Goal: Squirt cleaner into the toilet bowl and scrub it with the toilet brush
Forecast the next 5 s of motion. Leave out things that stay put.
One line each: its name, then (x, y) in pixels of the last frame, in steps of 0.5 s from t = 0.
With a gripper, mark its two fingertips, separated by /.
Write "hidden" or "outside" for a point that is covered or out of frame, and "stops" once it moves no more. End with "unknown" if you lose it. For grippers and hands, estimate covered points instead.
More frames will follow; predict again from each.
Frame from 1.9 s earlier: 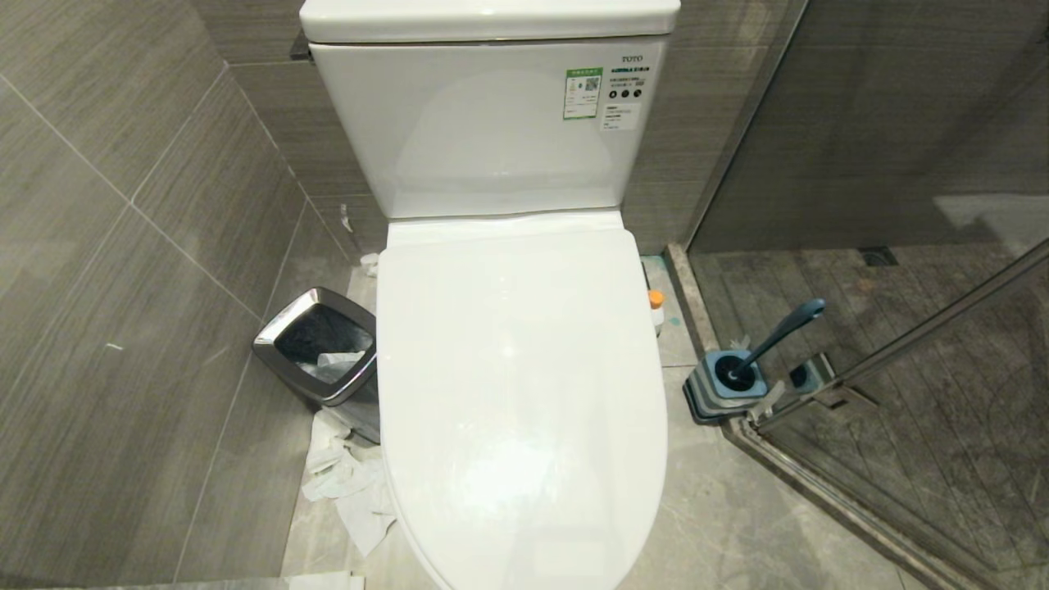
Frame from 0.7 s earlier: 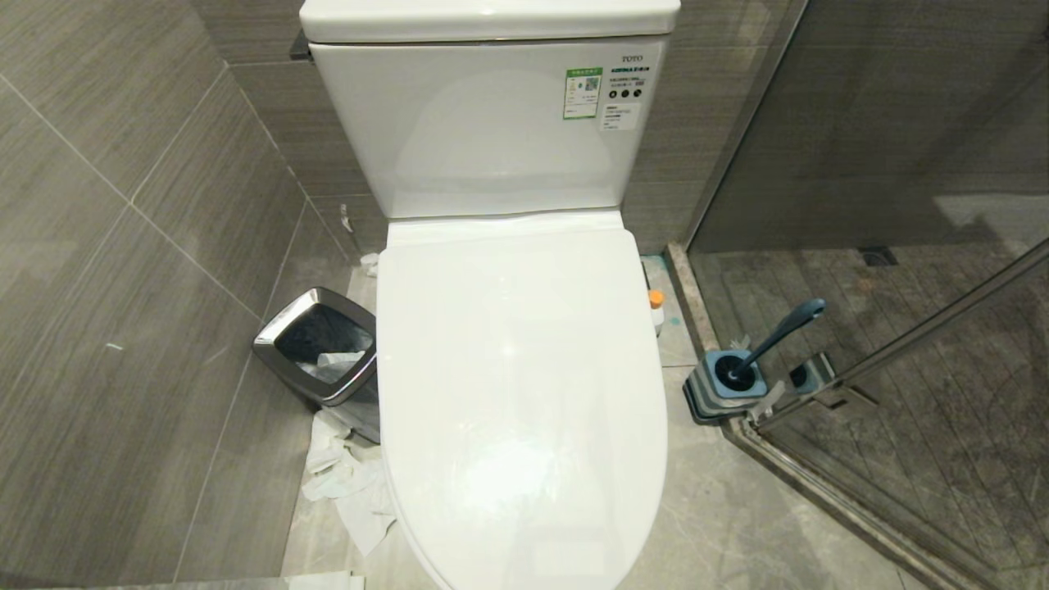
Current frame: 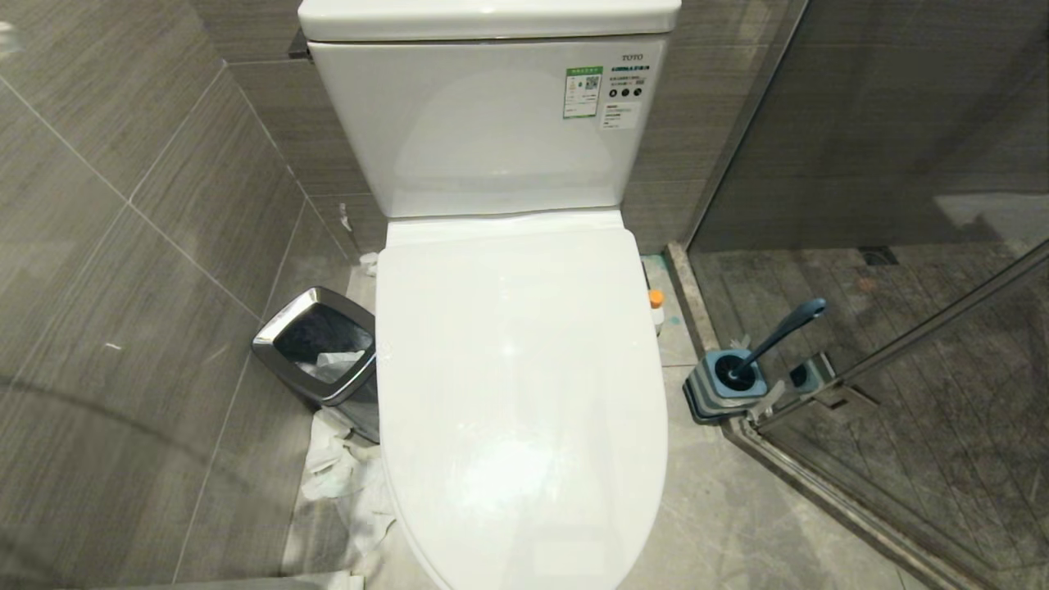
robot's left gripper: (1, 32)/(4, 31) (231, 114)/(233, 113) (293, 182)/(294, 181) (338, 237)/(338, 236) (302, 302)/(301, 301) (312, 353)/(312, 353) (321, 387)/(320, 386) (326, 392)/(326, 391) (332, 396)/(332, 396) (331, 415)/(326, 421) (347, 420)/(344, 433)

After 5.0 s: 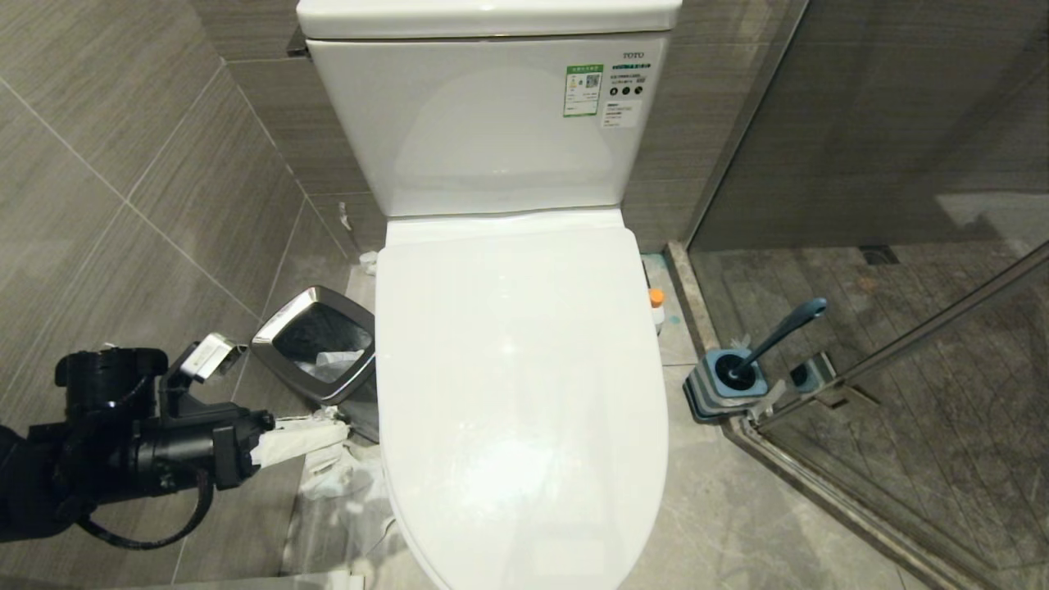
robot's left gripper: (347, 420)/(344, 433) (366, 417)/(369, 428) (371, 417)/(375, 427) (375, 421)/(379, 431) (381, 423)/(385, 434) (381, 425)/(388, 436) (386, 433)/(394, 446) (396, 438)/(405, 454) (397, 448)/(408, 460) (395, 467)/(408, 472) (397, 483)/(408, 482)

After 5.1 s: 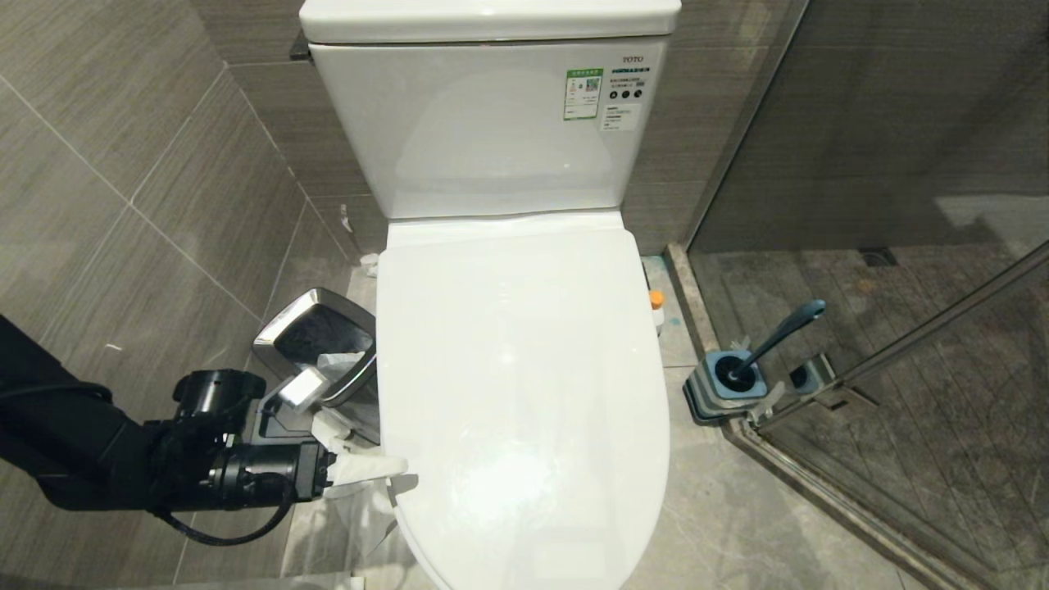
white toilet lid and seat: (521, 410) (522, 410) (524, 410) (525, 410) (526, 410) (526, 409) (527, 406) (527, 400) (526, 385) (524, 350) (520, 273)
robot's left gripper: (398, 483)/(408, 483) (404, 481)/(415, 483) (408, 481)/(419, 474) (410, 482)/(421, 461) (413, 480)/(415, 447) (409, 480)/(405, 426) (406, 466)/(397, 416) (402, 451)/(384, 407) (403, 429)/(376, 391) (401, 375)/(365, 329) (392, 315)/(342, 240)

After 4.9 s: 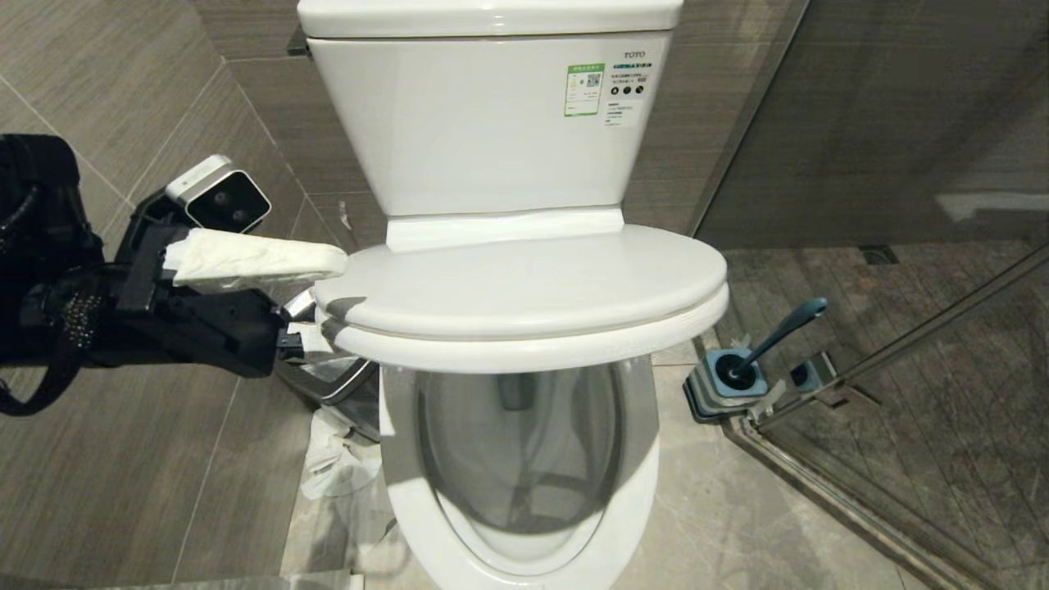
white toilet lid and seat: (521, 300) (516, 200) (508, 121) (501, 95) (498, 92) stops
robot's left gripper: (393, 328)/(346, 256) (384, 250)/(318, 146) (371, 141)/outside (367, 57)/outside (373, 15)/outside (370, 19)/outside (373, 21)/outside outside (206, 35)/outside outside outside

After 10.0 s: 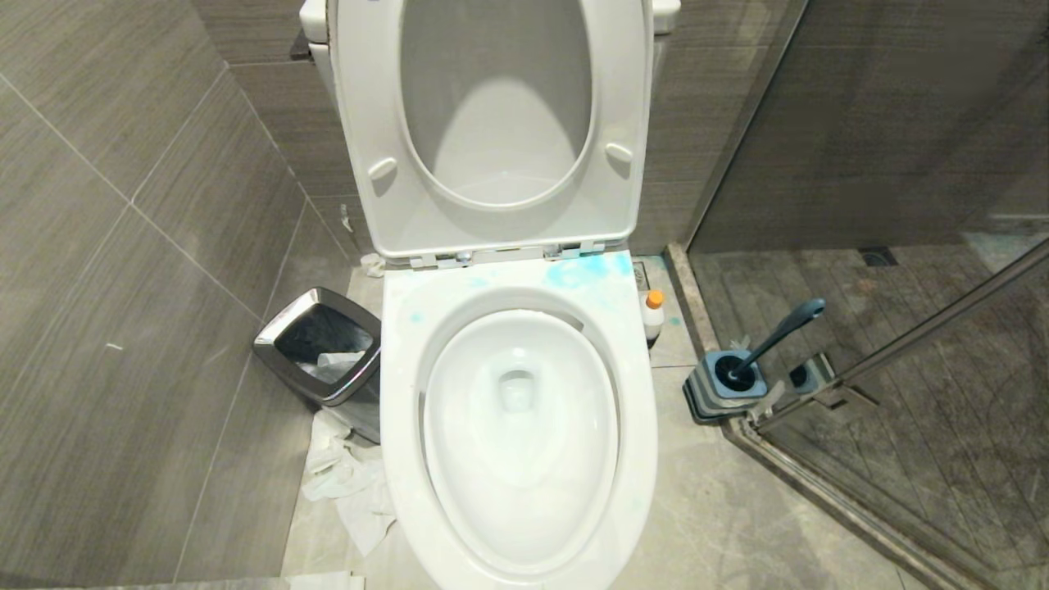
white toilet lid and seat: (493, 92) (493, 92) (493, 92) (493, 92) (493, 92) (493, 92) (493, 92) (493, 92) (493, 92) (490, 73) (484, 32)

